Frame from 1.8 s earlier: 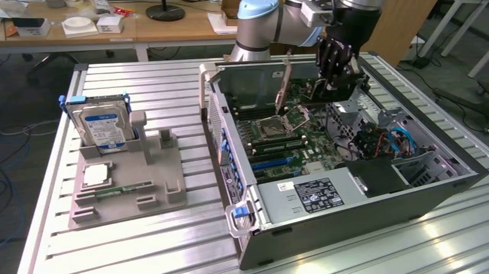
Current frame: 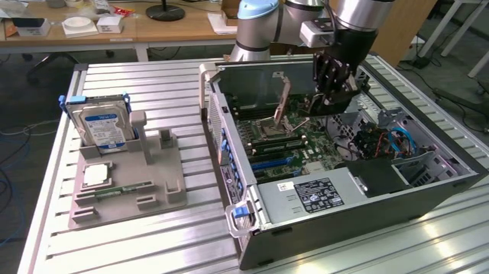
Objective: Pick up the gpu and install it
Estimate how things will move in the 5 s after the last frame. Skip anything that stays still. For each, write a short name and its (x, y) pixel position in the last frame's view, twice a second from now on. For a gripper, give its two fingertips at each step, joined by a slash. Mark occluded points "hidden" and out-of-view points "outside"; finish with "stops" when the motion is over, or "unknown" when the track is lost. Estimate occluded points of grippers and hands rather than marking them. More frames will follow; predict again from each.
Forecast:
graphics card with metal bracket: (315, 103) (312, 105) (308, 108) (300, 109) (298, 112) (297, 114) (289, 116) (288, 119) (287, 122) (283, 126) (282, 128)
gripper: (318, 105)/(321, 110) (316, 107)/(320, 112) (310, 109)/(314, 115) (303, 111)/(306, 117) (302, 113)/(306, 119) (300, 115)/(304, 121) (292, 118)/(296, 123) (293, 120)/(296, 126) (290, 123)/(294, 128) (286, 126)/(289, 132) (285, 128)/(289, 134)

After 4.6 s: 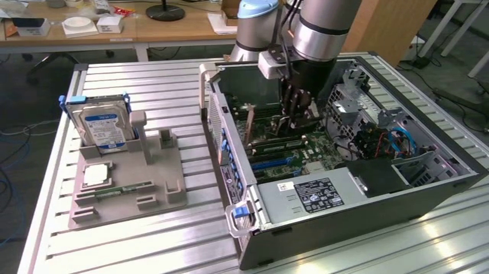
graphics card with metal bracket: (282, 126) (282, 128) (282, 130) (281, 131) (281, 133) (281, 135) (280, 136) stops
gripper: (286, 126)/(289, 132) (285, 129)/(289, 134) (287, 130)/(290, 135) (286, 132)/(290, 138) (285, 133)/(289, 139) (286, 135)/(290, 141) (285, 136)/(288, 142) stops

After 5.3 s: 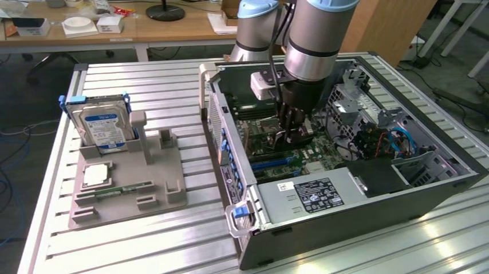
graphics card with metal bracket: (279, 139) (277, 140) (275, 140) (274, 141) (273, 142) (273, 143) (273, 143) (274, 144) stops
gripper: (283, 139)/(286, 145) (281, 140)/(284, 146) (280, 140)/(283, 146) (279, 142)/(282, 148) (277, 142)/(280, 149) (277, 143)/(280, 149) (278, 144)/(281, 150) (278, 144)/(281, 150) (277, 146)/(280, 152) stops

